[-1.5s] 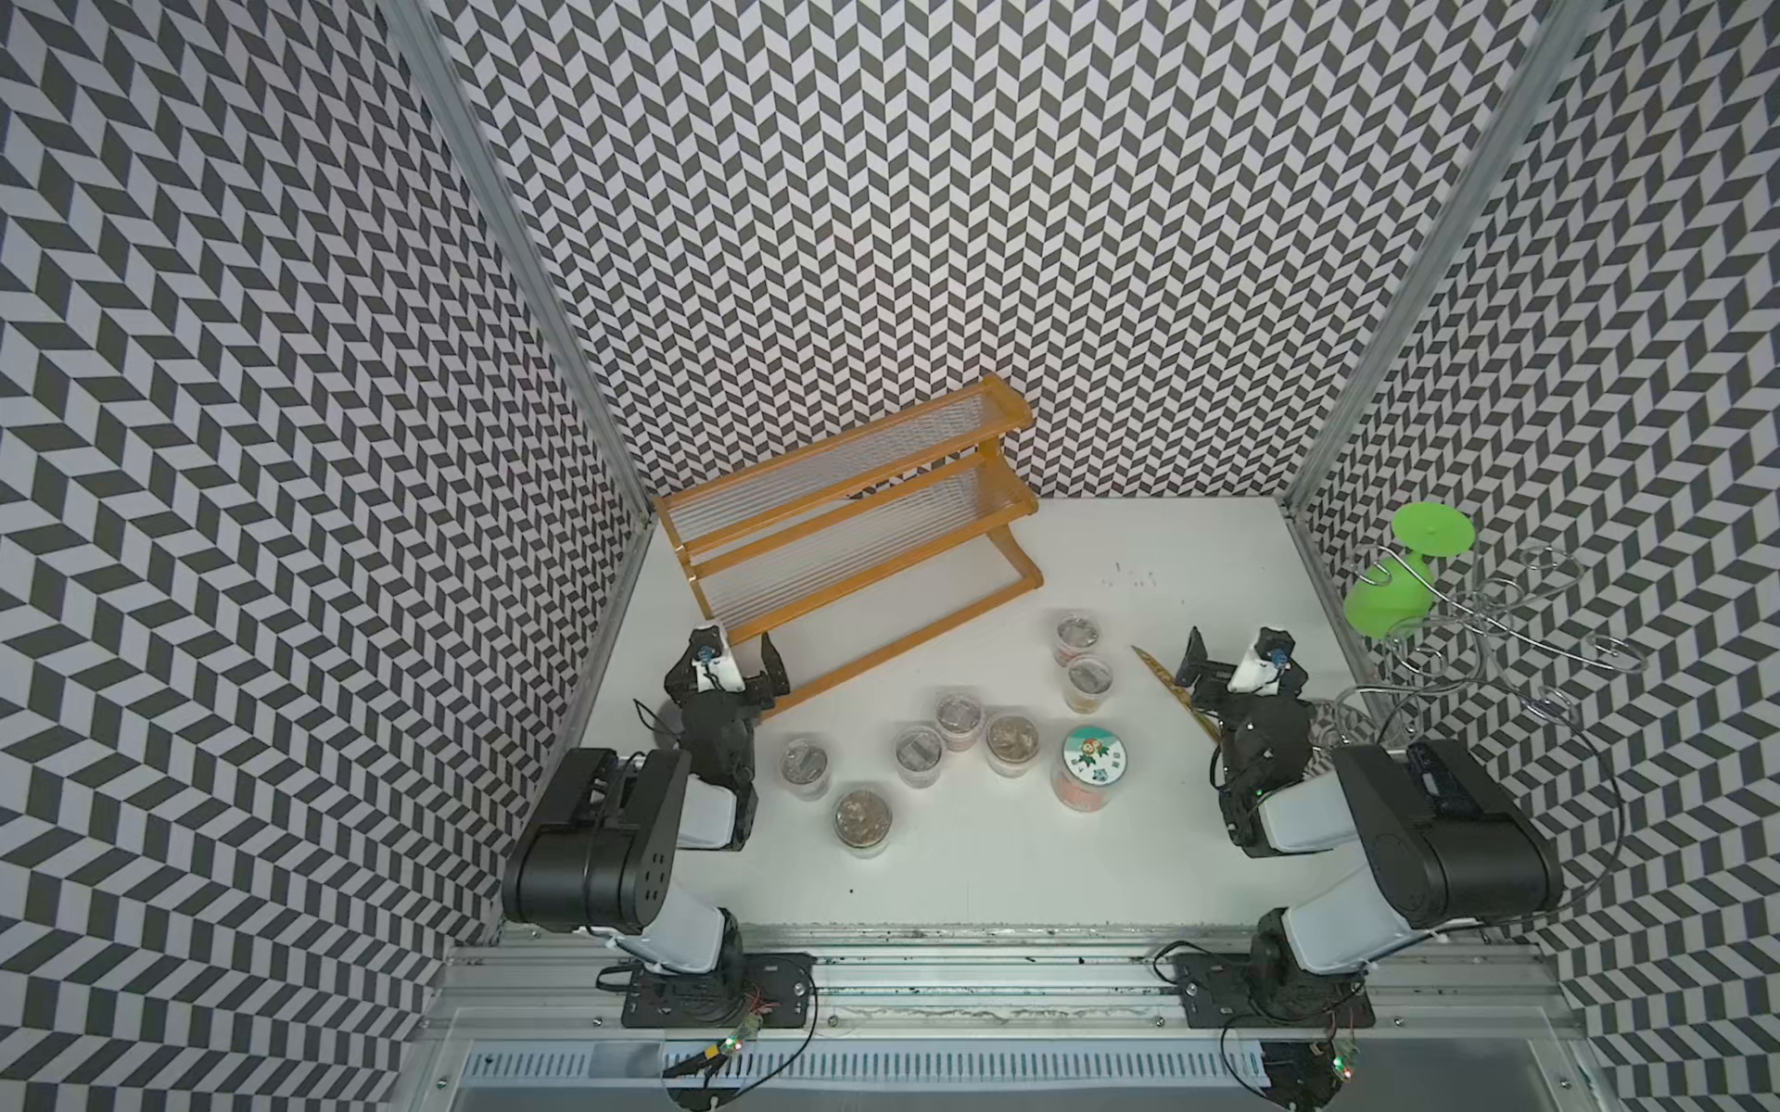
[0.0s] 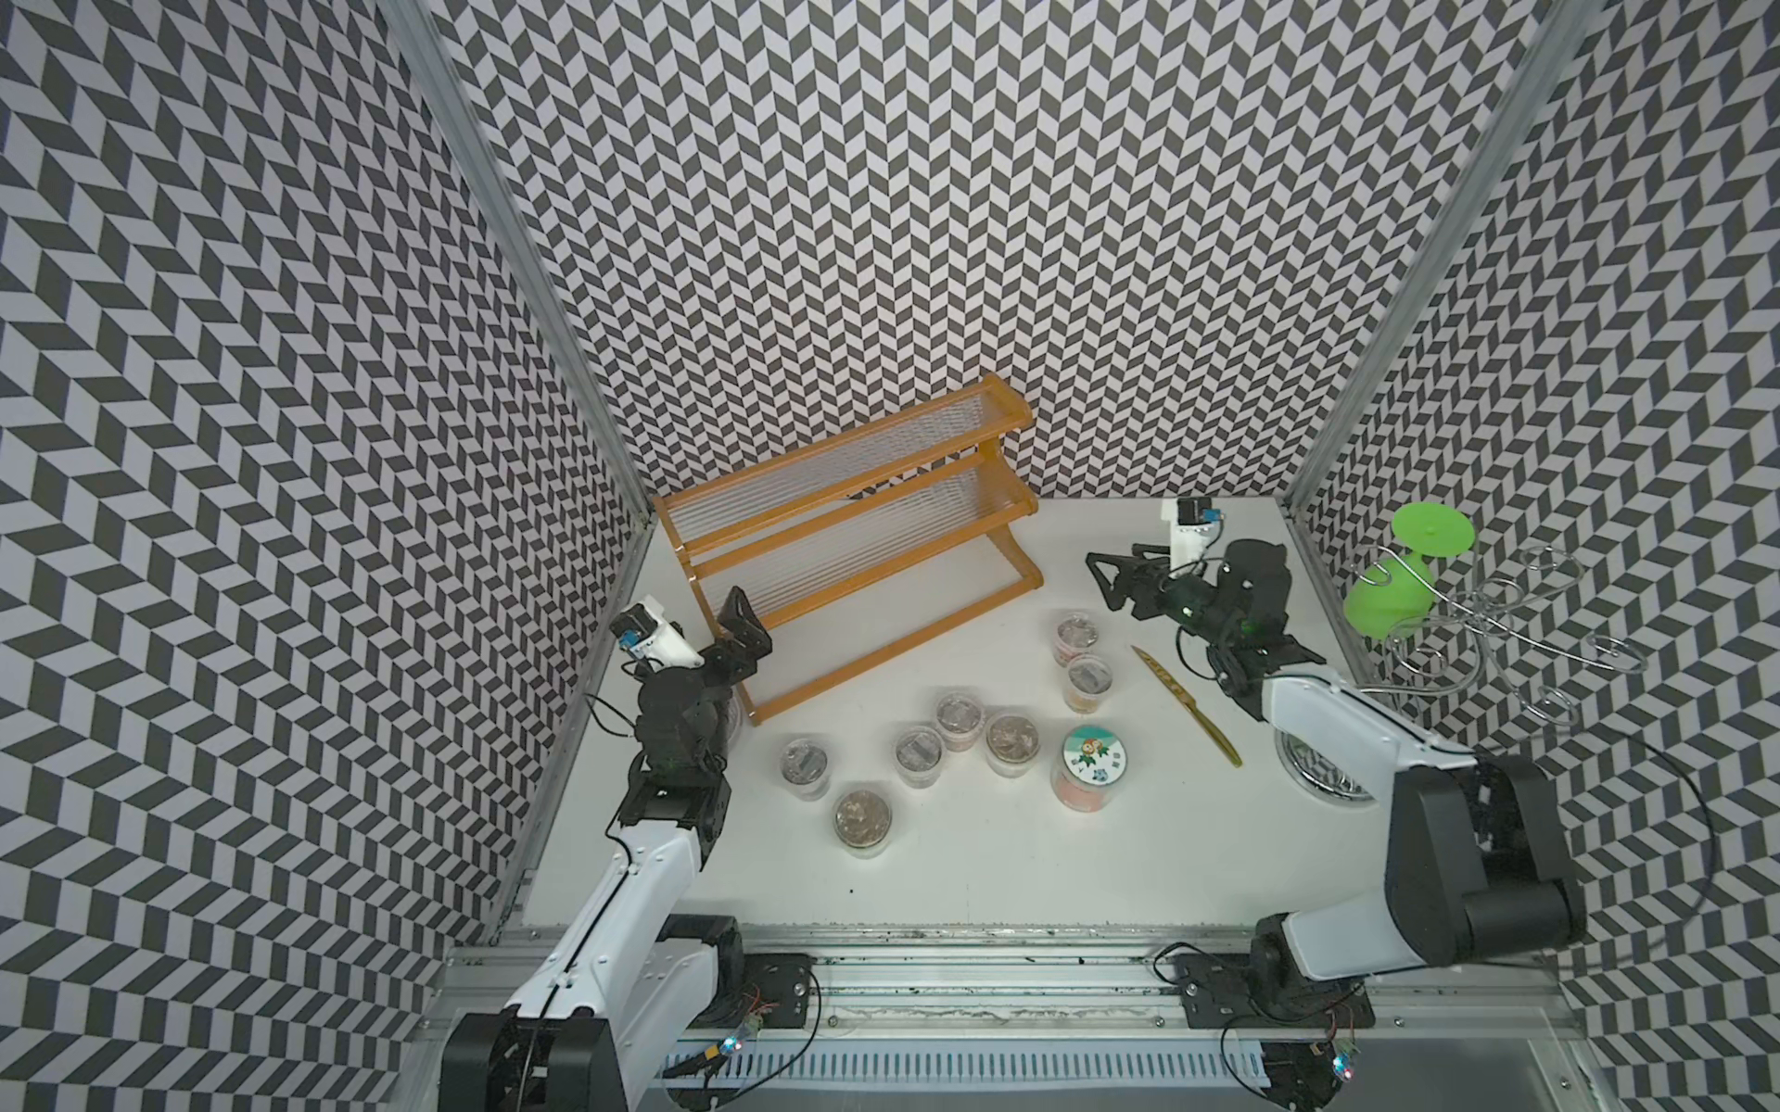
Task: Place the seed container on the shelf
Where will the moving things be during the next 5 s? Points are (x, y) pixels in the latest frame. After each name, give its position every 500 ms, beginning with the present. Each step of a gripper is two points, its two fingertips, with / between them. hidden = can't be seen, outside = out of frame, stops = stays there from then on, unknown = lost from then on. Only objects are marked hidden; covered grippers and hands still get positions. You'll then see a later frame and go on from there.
wooden tiered shelf: (857, 545) (857, 545) (857, 545) (870, 544) (903, 542) (935, 540) (946, 528) stops
robot's left gripper: (679, 624)/(740, 591) (724, 628)/(780, 599) (733, 626)/(789, 599) (739, 628)/(794, 602) (749, 628)/(804, 604) (802, 633)/(855, 614) (804, 614)/(857, 595) (784, 606)/(842, 591) (792, 618)/(850, 607) (816, 671)/(870, 663) (820, 664)/(875, 650)
robot's right gripper: (1087, 557)/(1130, 550) (1026, 499)/(1055, 498) (1008, 489)/(1032, 487) (1025, 494)/(1038, 492) (1069, 529)/(1077, 527) (1124, 557)/(1133, 558) (1114, 553)/(1122, 553) (1120, 552)/(1128, 551) (1112, 554)/(1140, 550) (1115, 607)/(1142, 604) (1124, 538)/(1147, 543)

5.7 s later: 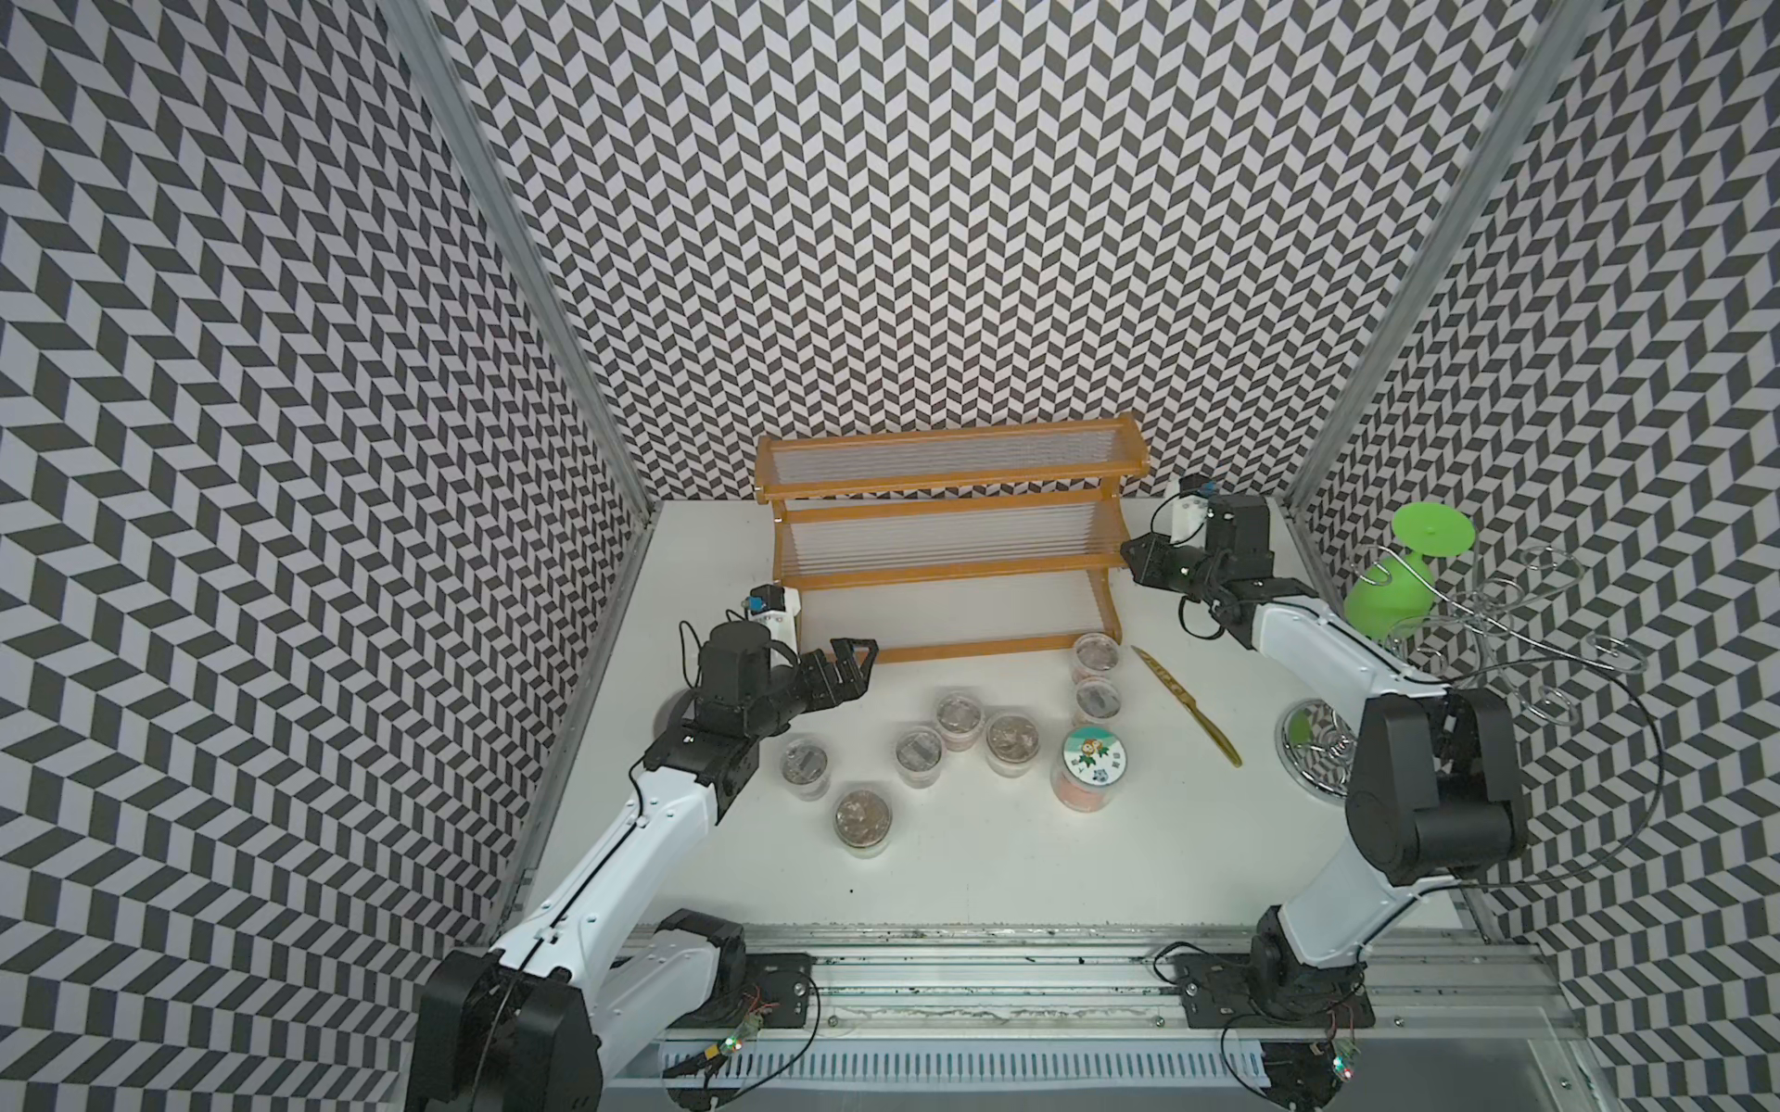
clear seed container with red label: (918, 753) (918, 753) (918, 753) (918, 753) (918, 753) (918, 753) (918, 753) (900, 738) (891, 725) stops
robot's left gripper: (820, 659)/(875, 646) (820, 659)/(875, 646) (820, 659)/(875, 647) (827, 678)/(882, 668) (781, 688)/(839, 666) (805, 703)/(860, 687) (858, 711)/(900, 699) (855, 707)/(896, 693) (851, 714)/(891, 698) (830, 709)/(871, 691) (822, 708)/(863, 690)
robot's right gripper: (1120, 547)/(1130, 549) (1121, 541)/(1129, 543) (1124, 558)/(1138, 559) (1101, 571)/(1125, 566) (985, 753)/(1001, 723) (943, 794)/(959, 761) (929, 799)/(949, 777) (896, 769)/(918, 746) (884, 739)/(911, 711) (876, 744)/(910, 703) (866, 747)/(899, 705)

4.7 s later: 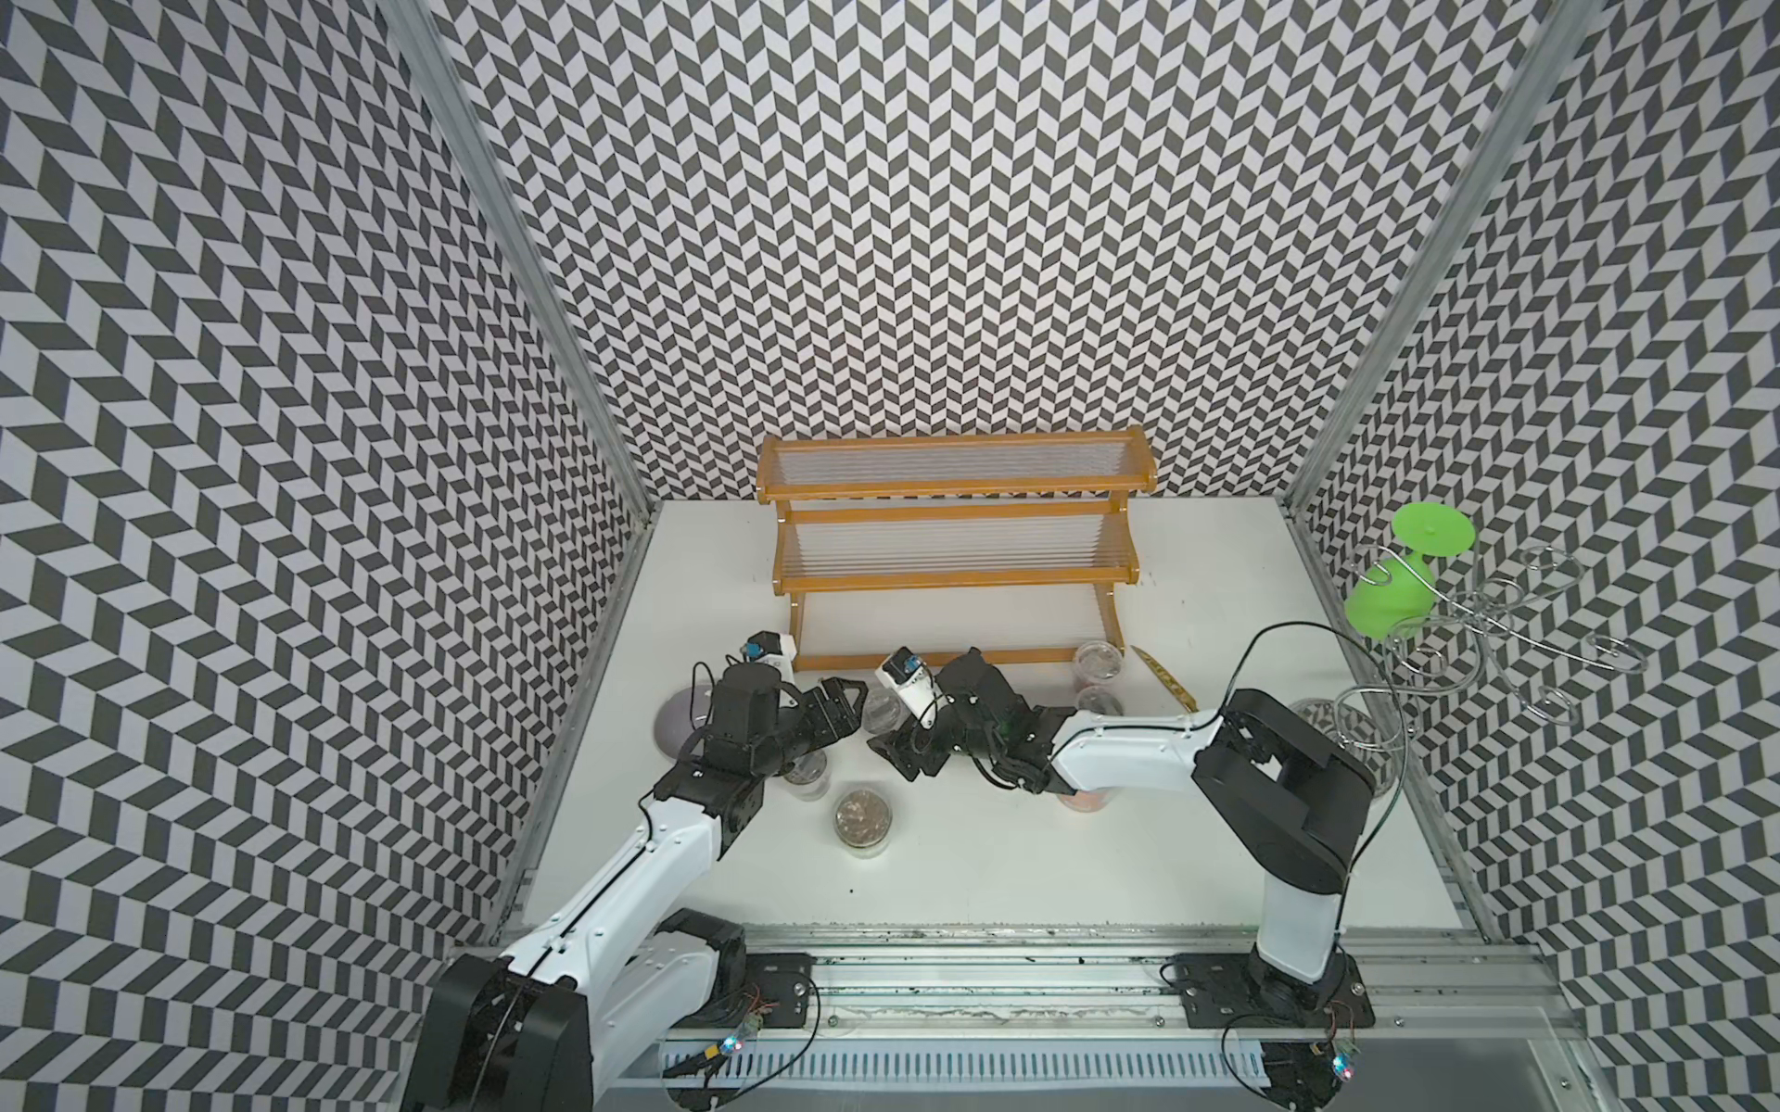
clear seed container with red label: (884, 717) (882, 714) (880, 714) (879, 716) (877, 712) (873, 712) (873, 714) (873, 714) (873, 714) (869, 657) (862, 590)
robot's left gripper: (824, 705)/(865, 687) (822, 710)/(862, 692) (826, 713)/(863, 696) (843, 708)/(870, 697) (842, 705)/(868, 694) (806, 687)/(838, 672) (795, 684)/(828, 667) (790, 684)/(824, 666) (783, 684)/(818, 666) (754, 633)/(792, 616) (749, 577)/(797, 566)
robot's right gripper: (870, 744)/(904, 701) (866, 742)/(902, 699) (862, 740)/(894, 700) (870, 755)/(905, 711) (862, 736)/(897, 685) (854, 738)/(888, 690) (851, 734)/(882, 690) (854, 738)/(884, 694) (854, 735)/(883, 691) (839, 671)/(871, 626) (854, 605)/(888, 562)

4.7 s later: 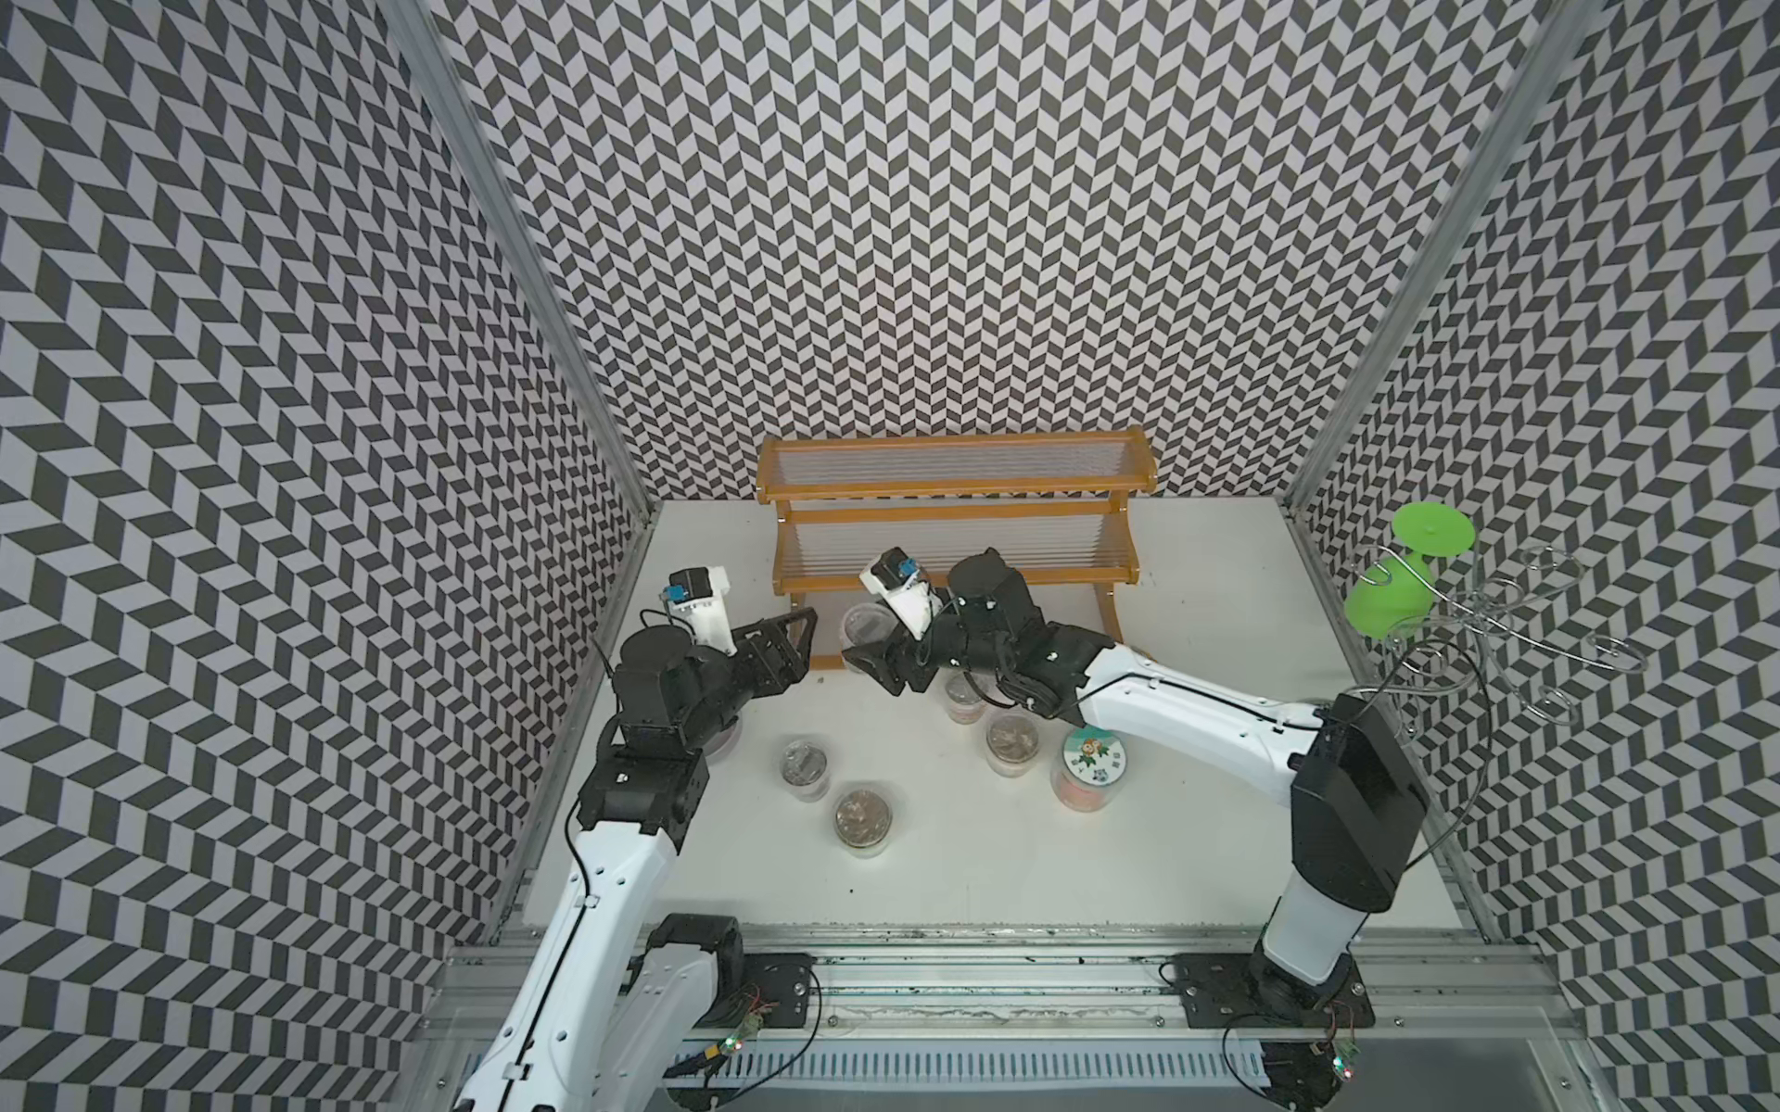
clear seed container with red label: (868, 634) (858, 560) (848, 486) (873, 461) (887, 467) stops
robot's left gripper: (770, 623)/(812, 612) (747, 550)/(796, 536) (721, 509)/(767, 488) (756, 492)/(799, 494) (864, 522)/(894, 575) (843, 492)/(892, 549) (858, 477)/(905, 526) (870, 470)/(914, 515) (872, 466)/(913, 506) stops
robot's right gripper: (846, 652)/(878, 608) (850, 546)/(888, 505) (825, 499)/(866, 463) (844, 472)/(887, 440) (863, 477)/(904, 448) (868, 482)/(908, 452) (870, 484)/(909, 453) (869, 488)/(908, 458) (868, 488)/(906, 457) (867, 488)/(906, 458) (870, 478)/(914, 445)

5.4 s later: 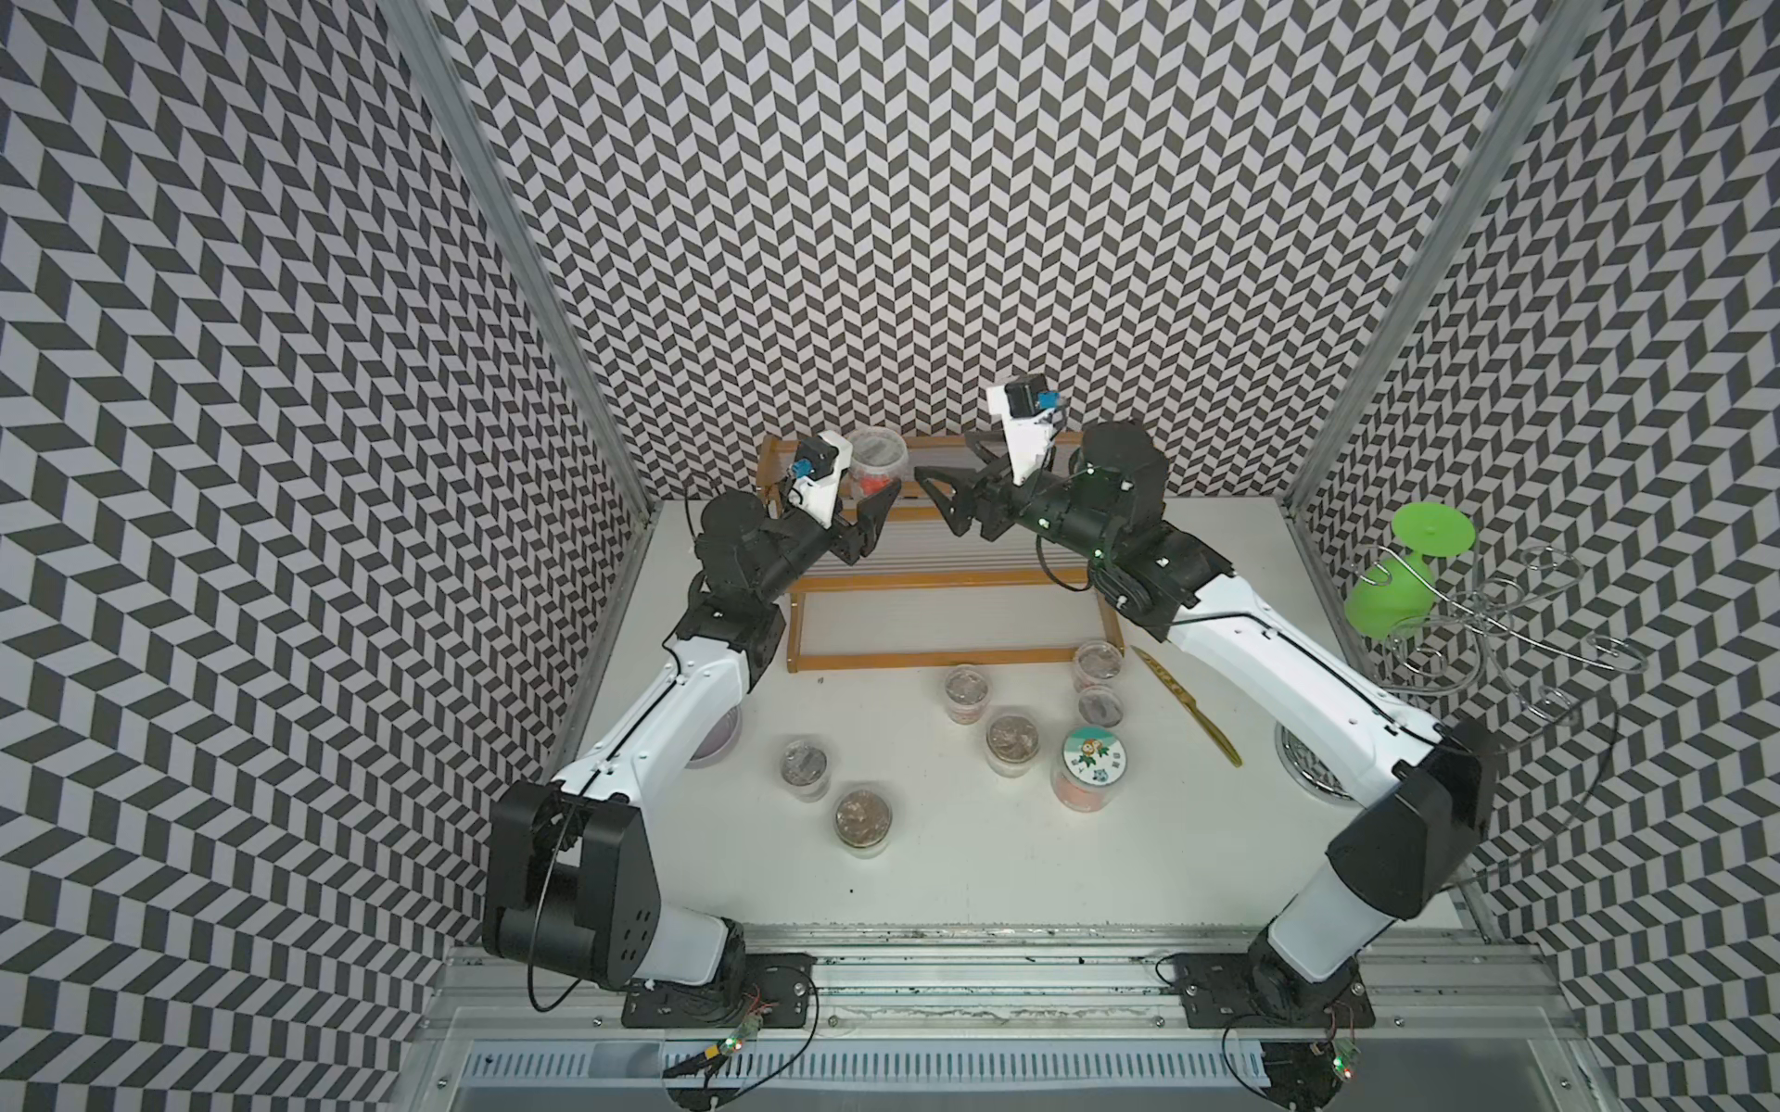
clear seed container with red label: (876, 461) (843, 453) stops
robot's left gripper: (855, 454)/(897, 482) (818, 446)/(865, 459) (815, 442)/(859, 450) (818, 430)/(865, 438) (808, 434)/(873, 446) (771, 440)/(850, 453) (698, 457)/(781, 454) (736, 540)/(803, 538) (766, 641)/(825, 629) (776, 745)/(834, 709) (762, 763)/(822, 722)
robot's right gripper: (920, 468)/(969, 438) (993, 486)/(1045, 461) (1016, 503)/(1069, 481) (1015, 512)/(1066, 490) (1015, 514)/(1067, 492) (1015, 514)/(1065, 492) (1011, 519)/(1064, 495) (1068, 493)/(1128, 481) (1069, 547)/(1113, 534) (927, 719)/(967, 689) (917, 746)/(958, 716)

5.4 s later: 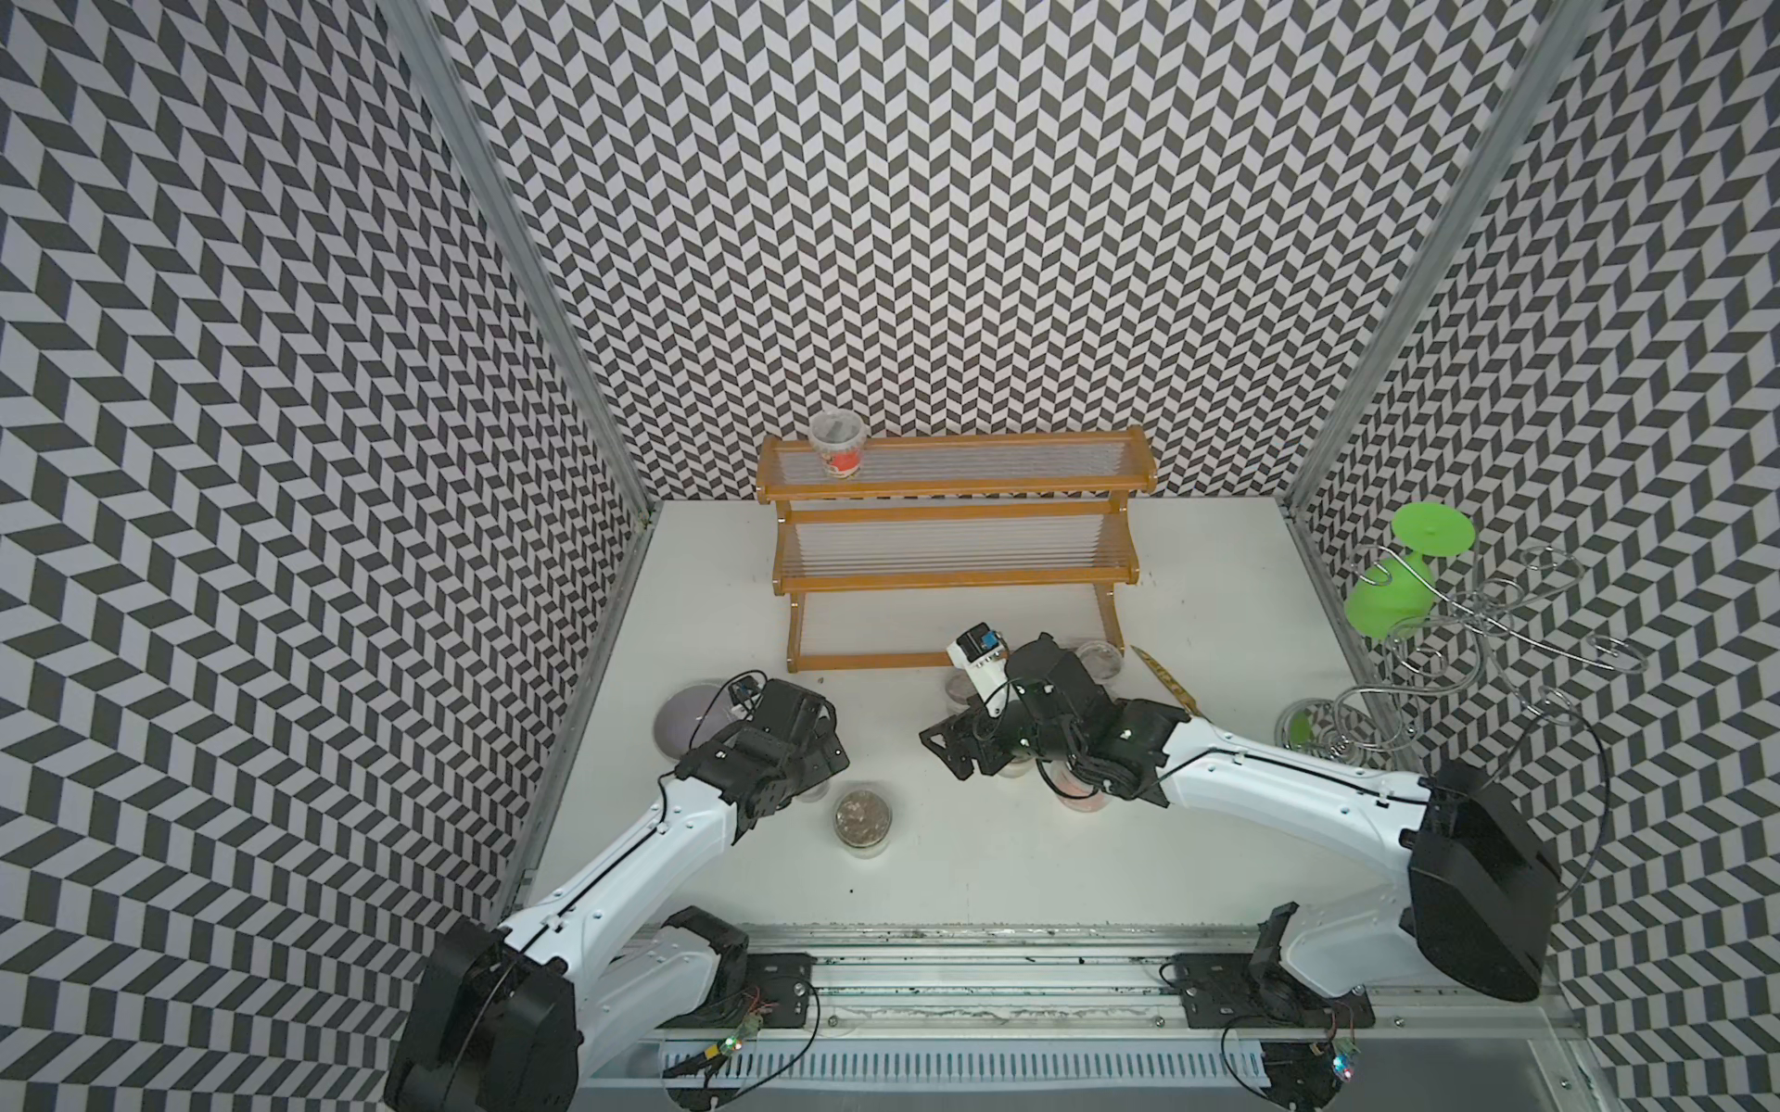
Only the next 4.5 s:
robot's left gripper: (763, 780)/(828, 745) (772, 776)/(834, 752) (786, 778)/(837, 763) (796, 761)/(844, 750) (833, 685)/(883, 679) (867, 656)/(914, 647) stops
robot's right gripper: (922, 738)/(969, 705) (925, 739)/(973, 705) (926, 738)/(975, 705) (928, 736)/(979, 703) (956, 732)/(1004, 688) (911, 708)/(953, 648) (890, 697)/(926, 642) (881, 695)/(910, 646) stops

